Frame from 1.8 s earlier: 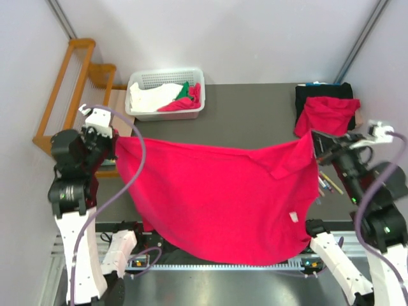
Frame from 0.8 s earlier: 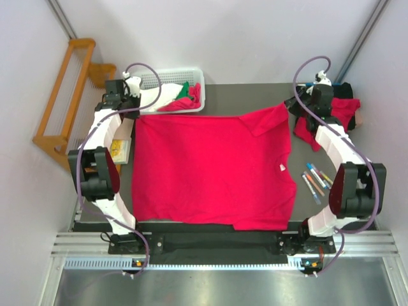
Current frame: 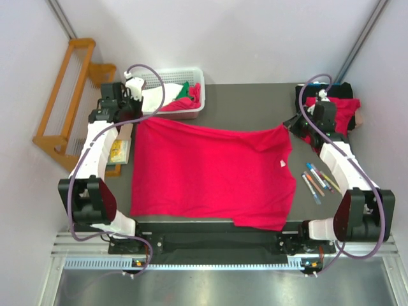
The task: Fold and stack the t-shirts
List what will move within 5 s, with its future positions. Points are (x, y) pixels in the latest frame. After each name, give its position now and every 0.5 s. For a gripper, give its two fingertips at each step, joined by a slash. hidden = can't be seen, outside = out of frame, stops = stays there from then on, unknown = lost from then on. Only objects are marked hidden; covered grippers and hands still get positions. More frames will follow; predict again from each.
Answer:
red t-shirt: (212, 173) (213, 179) (214, 183) stops
robot's left gripper: (141, 114)/(141, 114) (144, 129)/(144, 129) (145, 142)/(145, 142) (147, 162)/(147, 162) (139, 159)/(152, 165) (136, 140)/(155, 146) (152, 150)/(168, 153) (154, 159)/(170, 165) (135, 164)/(151, 165) (138, 156)/(151, 156) (144, 156)/(146, 156)
robot's right gripper: (284, 123)/(285, 124) (285, 130)/(285, 131) (284, 148)/(284, 149) (281, 169)/(282, 169) (279, 178)/(286, 183) (284, 138)/(301, 149) (276, 142)/(288, 152) (276, 147)/(289, 156) (278, 141)/(288, 148) (281, 143)/(282, 144) (281, 143)/(283, 144)

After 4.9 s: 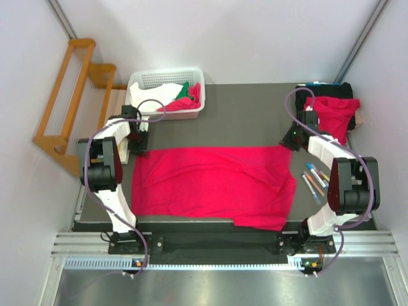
red t-shirt: (215, 184) (215, 184) (215, 184) (215, 184) (215, 184) (215, 184) (214, 179) (216, 175) (214, 172) stops
robot's left gripper: (144, 156)/(146, 156) (144, 157)/(146, 157) (144, 157)/(146, 157) (144, 158)/(145, 158) (143, 158)/(144, 158) (140, 149)/(140, 149) (139, 147)/(139, 147) (140, 147)/(140, 147) (134, 143)/(138, 143) (128, 138)/(148, 140) (144, 169)/(162, 176)
robot's right gripper: (281, 143)/(283, 144) (281, 142)/(282, 144) (281, 144)/(289, 149) (290, 146)/(297, 151) (292, 150)/(292, 150) (291, 150)/(291, 150) (290, 144)/(290, 144) (290, 132)/(291, 133) (285, 123)/(299, 133) (275, 132)/(294, 143) (270, 166)/(289, 175)

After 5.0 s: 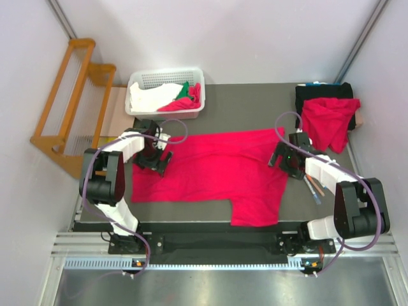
red t-shirt: (214, 172) (215, 172) (214, 172) (218, 173) (225, 173) stops
robot's left gripper: (145, 169)/(163, 176) (151, 165)/(168, 173) (150, 160)/(168, 167) (150, 151)/(167, 159) (149, 151)/(167, 159) (147, 174)/(160, 179) (151, 170)/(159, 172) (154, 171)/(156, 172) (152, 171)/(152, 171) (145, 169)/(145, 169) (139, 167)/(145, 169)
robot's right gripper: (270, 166)/(290, 175) (271, 162)/(290, 172) (278, 168)/(278, 168) (287, 167)/(287, 167) (293, 168)/(294, 168) stops

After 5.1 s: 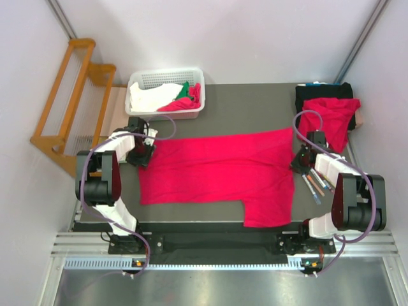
robot's left gripper: (136, 166)/(145, 169) (130, 157)/(148, 162) (139, 179)/(155, 188) (140, 183)/(154, 193) (140, 181)/(154, 191) (140, 179)/(154, 188) (139, 177)/(154, 186) (138, 176)/(153, 185) (138, 177)/(153, 185) (140, 179)/(151, 185) (136, 190)/(148, 198)
robot's right gripper: (292, 169)/(292, 169) (287, 159)/(305, 172) (264, 177)/(284, 185) (257, 206)/(279, 212) (264, 213)/(287, 219) (261, 201)/(285, 204) (227, 210)/(250, 202) (236, 217)/(258, 212) (249, 221)/(257, 219) (256, 218)/(257, 218) (258, 213)/(259, 213)

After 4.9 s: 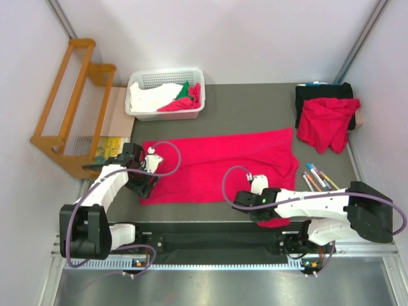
red t-shirt: (224, 172) (224, 172) (224, 172) (225, 172) (226, 173) (226, 170) (225, 166) (223, 164) stops
robot's left gripper: (136, 189)/(148, 197) (139, 196)/(148, 203) (145, 200)/(145, 200) (143, 187)/(143, 187) (138, 184)/(138, 184) (134, 186)/(134, 186) (139, 160)/(139, 160) (142, 154)/(142, 154) (132, 152)/(149, 164) (135, 156)/(151, 168) (140, 159)/(155, 172)
robot's right gripper: (258, 214)/(259, 214) (259, 212)/(260, 212) (259, 211)/(260, 211) (261, 206)/(262, 206) (264, 213)/(265, 212) (261, 214)/(262, 213) (266, 183)/(267, 183) (264, 170)/(265, 171) (263, 158)/(264, 158) (264, 145)/(269, 145) (263, 139)/(285, 142)

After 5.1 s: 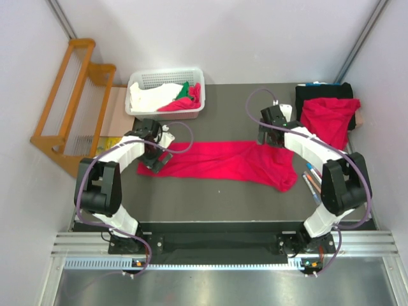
robot's left gripper: (140, 159)/(156, 172) (140, 161)/(155, 175) (139, 161)/(154, 174) (138, 160)/(153, 174) (137, 163)/(152, 176) (141, 155)/(158, 167) (147, 163)/(164, 173) (147, 163)/(163, 172) (143, 161)/(161, 168) (144, 156)/(162, 162) (145, 161)/(163, 167)
robot's right gripper: (266, 142)/(289, 145) (264, 149)/(287, 154) (246, 158)/(266, 162) (256, 155)/(276, 161) (270, 140)/(290, 147) (253, 145)/(274, 150) (250, 161)/(270, 165) stops

